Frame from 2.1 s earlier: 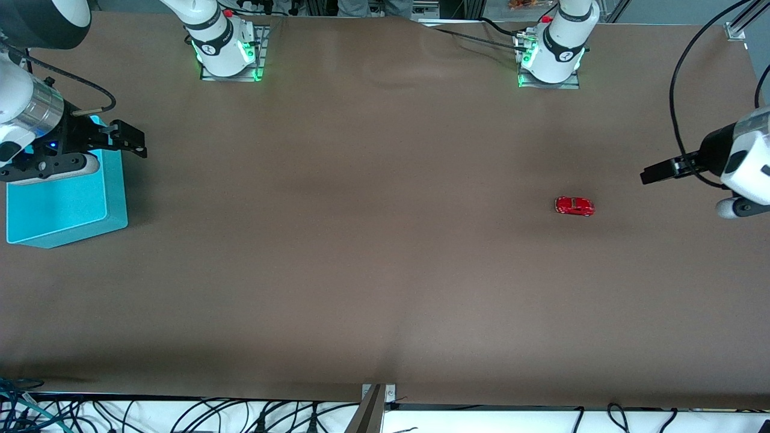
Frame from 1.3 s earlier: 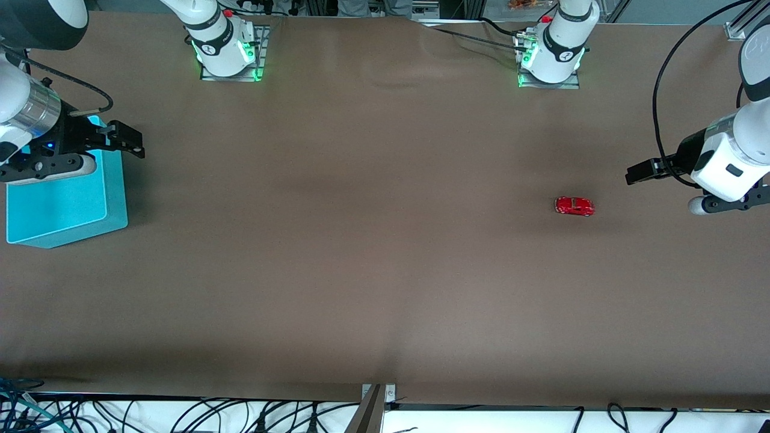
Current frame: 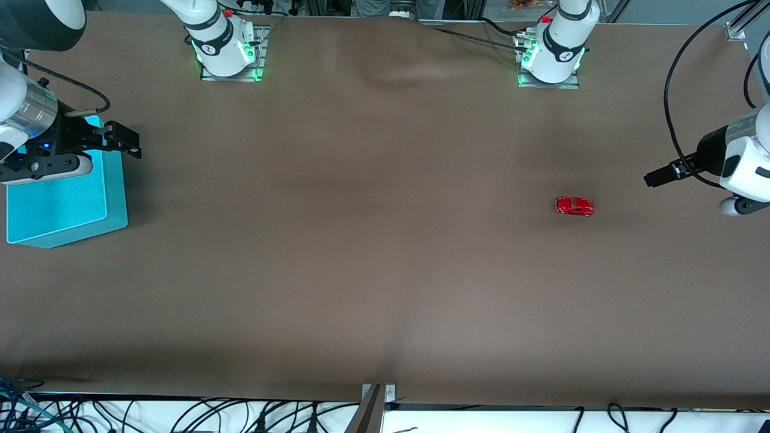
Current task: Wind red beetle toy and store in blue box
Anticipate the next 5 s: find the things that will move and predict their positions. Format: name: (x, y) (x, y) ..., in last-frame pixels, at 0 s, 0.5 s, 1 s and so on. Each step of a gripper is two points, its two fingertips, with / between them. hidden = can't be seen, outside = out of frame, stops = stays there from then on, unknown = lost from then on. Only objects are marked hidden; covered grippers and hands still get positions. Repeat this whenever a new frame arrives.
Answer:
red beetle toy car: (575, 207) (575, 207) (575, 207) (575, 207) (575, 207) (575, 207) (575, 207) (560, 210) (527, 213) (529, 211) (542, 212)
right gripper: (648, 186)/(645, 176) (663, 201)/(648, 186) (628, 214)/(635, 174) (606, 220)/(605, 182) (589, 220)/(585, 185) (585, 223)/(580, 189) (577, 221)/(574, 192) (565, 220)/(561, 200) (534, 223)/(529, 202) (534, 221)/(530, 201) (545, 223)/(543, 202)

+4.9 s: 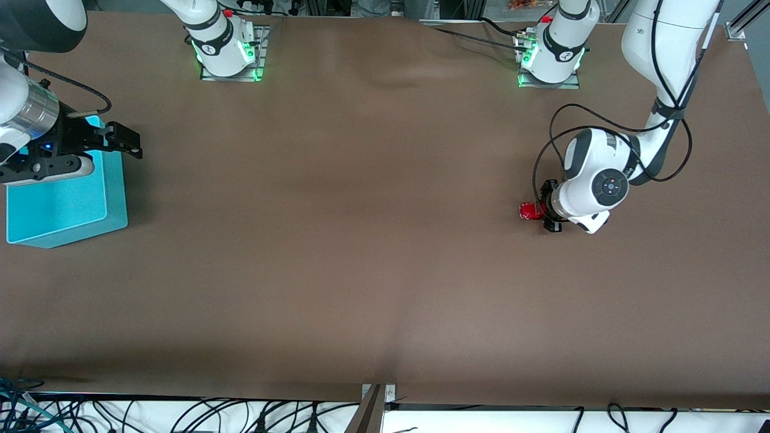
red beetle toy car: (538, 212) (558, 212) (573, 213) (572, 213) (554, 213) (455, 209) (308, 206) (195, 206) (149, 206) stops
right gripper: (541, 223)/(539, 202) (561, 223)/(559, 202) (576, 224)/(574, 202) (576, 224)/(574, 202) (575, 227)/(573, 198) (575, 229)/(573, 196) (575, 229)/(573, 196) (604, 248)/(604, 214) (603, 250)/(602, 215) (594, 253)/(597, 223) (594, 262)/(588, 251)

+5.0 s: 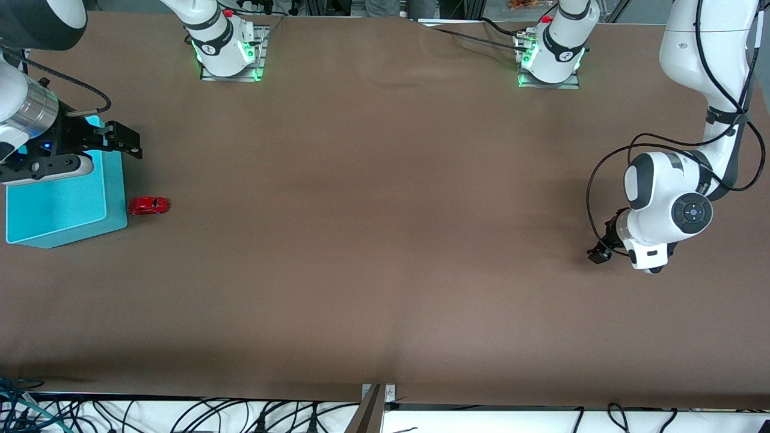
left gripper: (142, 156)/(140, 137) (137, 158)/(135, 138) (131, 154)/(128, 135) (124, 156)/(121, 139) (130, 169)/(128, 155) (143, 180)/(142, 170) (141, 189)/(143, 182) (135, 199)/(141, 193) (130, 202)/(139, 197) (123, 206)/(130, 198) (130, 215)/(132, 197)
right gripper: (594, 262)/(588, 251) (593, 248)/(590, 238) (603, 230)/(600, 220) (623, 216)/(623, 205) (643, 204)/(644, 191) (647, 202)/(649, 188) (643, 202)/(645, 187) (640, 202)/(641, 186) (633, 201)/(634, 185) (628, 201)/(629, 184) (626, 201)/(627, 184)

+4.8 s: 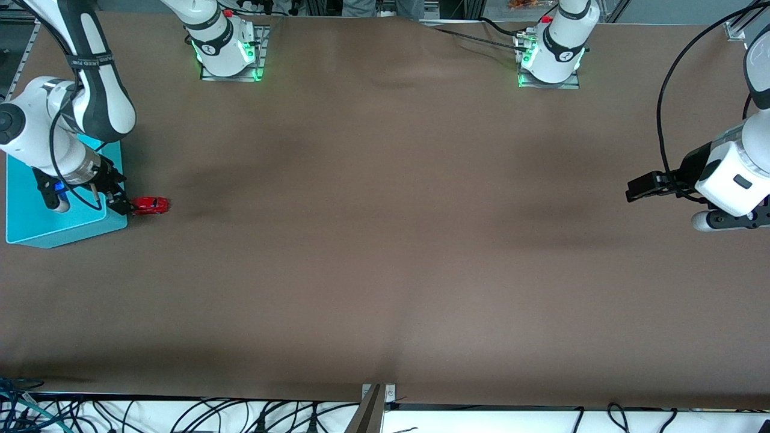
red beetle toy car: (149, 206) (149, 206) (149, 206) (149, 207) (149, 209) (151, 209) (149, 205) (140, 195) (132, 183) (106, 168) (83, 158)
left gripper: (126, 213)/(129, 198) (136, 218)/(137, 195) (145, 221)/(144, 193) (149, 220)/(148, 197) (147, 219)/(146, 199) (148, 218)/(147, 200) (147, 213)/(144, 197) (139, 201)/(136, 188) (136, 188)/(133, 178) (113, 173)/(111, 164) (94, 160)/(92, 152)

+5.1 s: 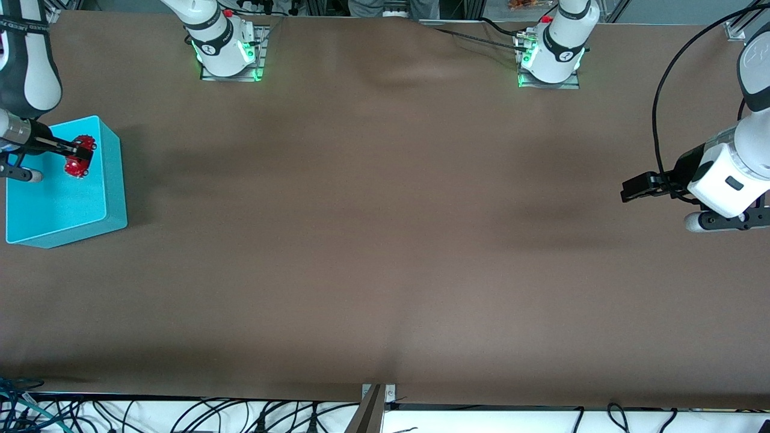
red beetle toy car: (79, 156) (61, 158) (64, 164) (69, 169) (74, 172) (75, 171) (83, 176) stops
left gripper: (90, 158)/(89, 149) (72, 156)/(71, 148) (75, 162)/(74, 154) (79, 168)/(78, 159) (83, 170)/(82, 162) (84, 170)/(83, 162) (90, 172)/(88, 162) (91, 172)/(89, 162) (85, 164)/(82, 157) (76, 154)/(74, 146) (75, 146)/(71, 136)

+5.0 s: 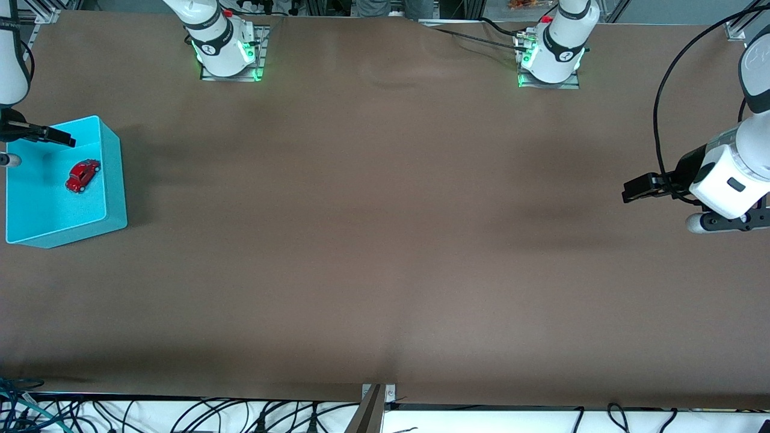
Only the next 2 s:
left gripper: (75, 146)/(71, 136) (71, 129)/(66, 118) (73, 122)/(67, 108) (86, 123)/(80, 109) (116, 140)/(111, 126)

